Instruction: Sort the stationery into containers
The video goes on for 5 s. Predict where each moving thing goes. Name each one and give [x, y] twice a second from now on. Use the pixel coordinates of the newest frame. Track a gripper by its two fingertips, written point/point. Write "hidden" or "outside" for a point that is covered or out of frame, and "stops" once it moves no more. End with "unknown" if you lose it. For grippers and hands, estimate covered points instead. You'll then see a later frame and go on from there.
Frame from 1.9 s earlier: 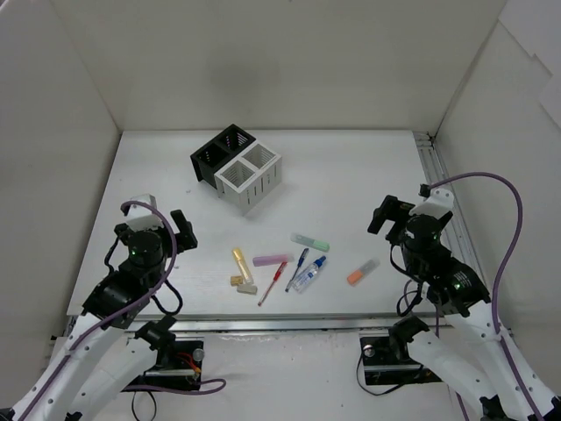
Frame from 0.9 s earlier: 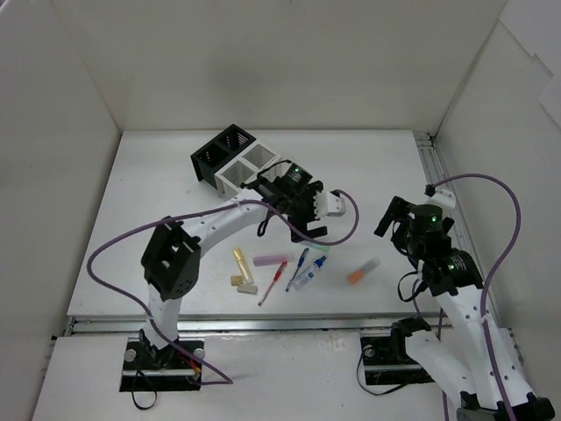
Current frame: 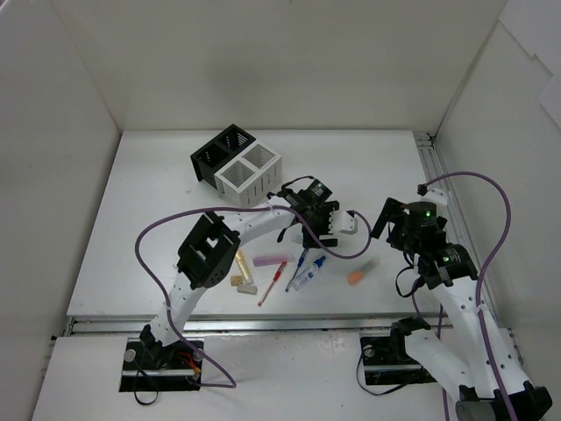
green highlighter: [310, 242] [310, 242] [310, 241] [309, 221] [256, 149] [241, 156] hidden [239, 176] stops
orange highlighter: [363, 271] [363, 271] [363, 271] [363, 271] [363, 271] [363, 271] [363, 271] [363, 271] [361, 271] [342, 238] [320, 208]
robot's left gripper: [325, 227]/[323, 248] [327, 235]/[326, 249] [327, 242]/[326, 245] [325, 217]/[325, 221] [261, 126]/[264, 129] [246, 145]/[249, 146] [238, 150]/[257, 158] [243, 151]/[266, 170] [238, 179]/[262, 202] [269, 201]/[287, 230] [286, 199]/[306, 222]
robot's right gripper: [377, 225]/[408, 238] [376, 226]/[407, 238] [378, 225]/[409, 237] [380, 224]/[411, 237] [381, 225]/[412, 237] [387, 228]/[417, 243] [380, 237]/[409, 253] [361, 255]/[387, 269] [363, 261]/[367, 263] [348, 233]/[352, 237] [320, 194]/[321, 199]

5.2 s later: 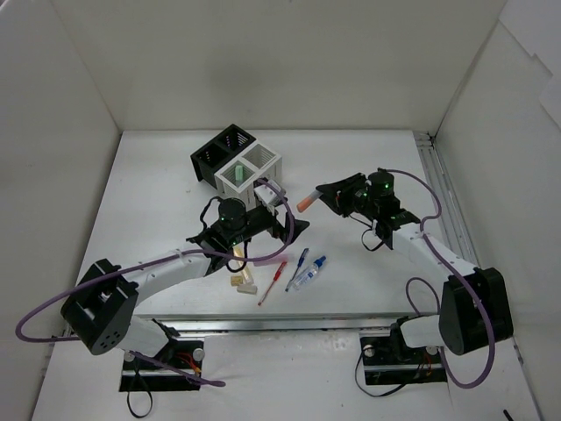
orange highlighter: [312, 198] [304, 198] [301, 199] hidden hidden hidden [239, 184] stops
pink highlighter: [273, 260] [273, 260] [273, 260] [273, 260] [273, 260] [273, 260] [273, 260] [273, 260] [273, 259] [274, 254] [278, 237]
robot's left gripper: [289, 201]/[309, 222] [301, 209]/[306, 215] [298, 212]/[301, 215] [257, 184]/[260, 185] [222, 177]/[226, 177] [229, 176]/[232, 177] [220, 174]/[249, 176] [178, 205]/[211, 205] [160, 230]/[193, 225] [165, 229]/[199, 224] [175, 219]/[208, 217]
robot's right gripper: [317, 190]/[318, 194] [307, 190]/[308, 194] [306, 189]/[308, 194] [310, 178]/[326, 194] [354, 177]/[377, 194] [360, 190]/[386, 207] [349, 202]/[378, 210] [284, 244]/[302, 222] [266, 262]/[277, 240] [273, 254]/[278, 245] [280, 244]/[282, 240]

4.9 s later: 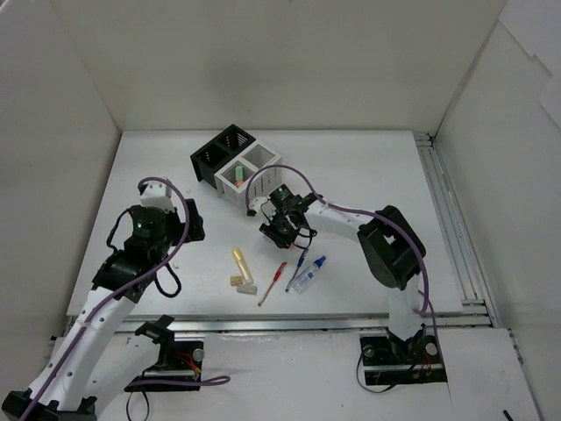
pink highlighter: [280, 241] [268, 217] [263, 214] [260, 209] [234, 174] [228, 169] [235, 180] [238, 179] [238, 179] [238, 179] hidden
yellow highlighter: [243, 266] [243, 266] [243, 266] [243, 266] [243, 266] [243, 266] [243, 266] [243, 266] [244, 265] [249, 264] [253, 222]
robot's left gripper: [168, 222]/[202, 219] [219, 203]/[245, 206] [243, 200]/[266, 205] [264, 199]/[266, 200] [237, 163]/[240, 164] [229, 153]/[232, 154] [222, 159]/[246, 164] [217, 214]/[246, 212] [229, 257]/[255, 249] [246, 254]/[250, 252] [254, 221]/[258, 220]
robot's right gripper: [279, 245]/[281, 241] [268, 223]/[271, 218] [260, 220]/[263, 216] [258, 213]/[261, 209] [274, 203]/[301, 189] [308, 204]/[338, 197] [313, 216]/[342, 207] [322, 214]/[353, 213] [349, 212]/[381, 220] [357, 214]/[389, 223] [359, 214]/[392, 223]

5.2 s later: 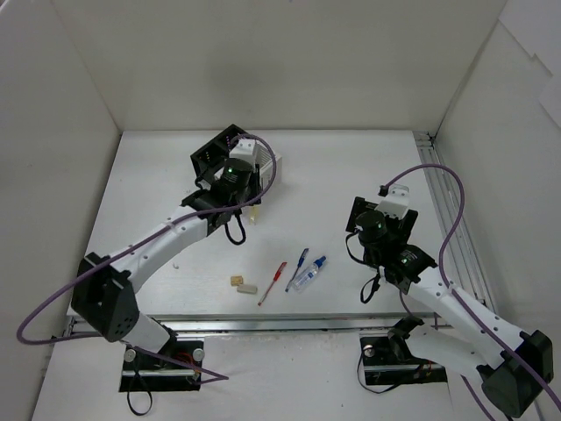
yellow highlighter: [254, 205] [238, 158] [238, 154] [239, 168] [243, 168] [248, 166] [248, 169] [247, 173] hidden [247, 176] [247, 176]
robot's left gripper: [255, 190]/[259, 190] [240, 143]/[244, 144] [239, 142]/[243, 144] [240, 159]/[243, 160] [226, 158]/[251, 166] [218, 154]/[247, 163] [243, 134]/[268, 144] [255, 157]/[258, 158] [247, 166]/[254, 168] [233, 152]/[260, 162] [274, 212]/[294, 232]
robot's right gripper: [361, 214]/[393, 222] [366, 214]/[398, 222] [365, 216]/[398, 223] [366, 215]/[399, 222] [364, 214]/[397, 221] [354, 216]/[387, 220] [350, 218]/[383, 220] [351, 218]/[384, 220] [351, 219]/[384, 221] [348, 219]/[381, 220] [356, 227]/[388, 234]

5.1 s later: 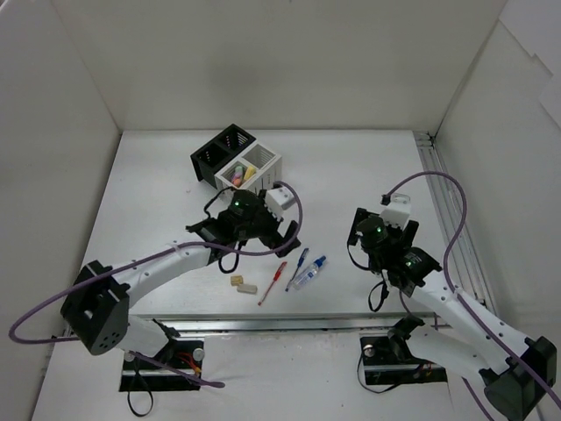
clear bottle with blue cap: [309, 275] [309, 275] [308, 273] [289, 242] [240, 165] [237, 129] [262, 136] [265, 152] [260, 157] stops
robot's left gripper: [282, 222]/[301, 243] [313, 261]/[325, 281] [312, 273]/[317, 282] [314, 246]/[318, 252] [239, 152]/[246, 155] [247, 118]/[253, 121] [271, 134]/[276, 137] [265, 149]/[275, 153] [250, 124]/[276, 138] [208, 190]/[238, 199] [199, 215]/[229, 218]
robot's right gripper: [360, 229]/[392, 238] [384, 238]/[414, 254] [385, 239]/[415, 255] [384, 238]/[415, 253] [363, 230]/[394, 239] [354, 216]/[385, 223] [354, 214]/[385, 220] [353, 214]/[384, 220] [328, 218]/[358, 222] [295, 241]/[319, 245] [294, 255]/[301, 257]

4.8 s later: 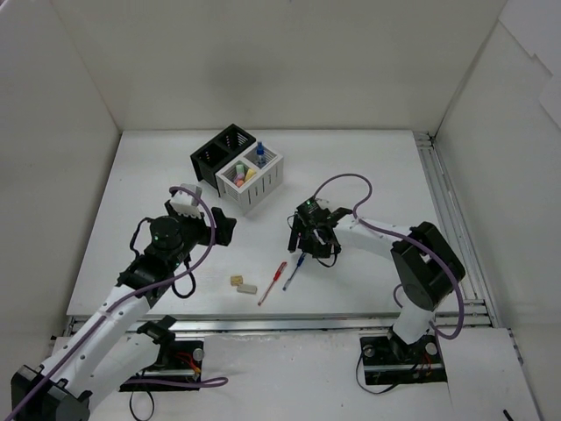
blue pen: [296, 268] [296, 269] [298, 247] [282, 229] [274, 214] [250, 177] [216, 128] [216, 144] [216, 153] stops
red pen: [273, 283] [273, 283] [273, 283] [273, 283] [273, 283] [273, 283] [273, 283] [273, 283] [273, 283] [274, 283] [287, 281]
robot's left gripper: [205, 214]/[234, 218] [200, 215]/[229, 218] [243, 223]/[263, 238] [286, 212]/[292, 225] [294, 219]/[295, 220] [263, 174]/[264, 175] [222, 115]/[223, 115] [218, 134]/[230, 140] [197, 158]/[223, 168] [184, 190]/[215, 196] [173, 198]/[205, 202]
robot's right gripper: [293, 251]/[311, 255] [299, 255]/[299, 255] [301, 225]/[302, 225] [283, 212]/[284, 212] [283, 206]/[284, 206] [291, 196]/[319, 197] [320, 189]/[352, 193] [310, 205]/[341, 206] [272, 266]/[300, 262] [276, 270]/[288, 270] [287, 265]/[288, 265]

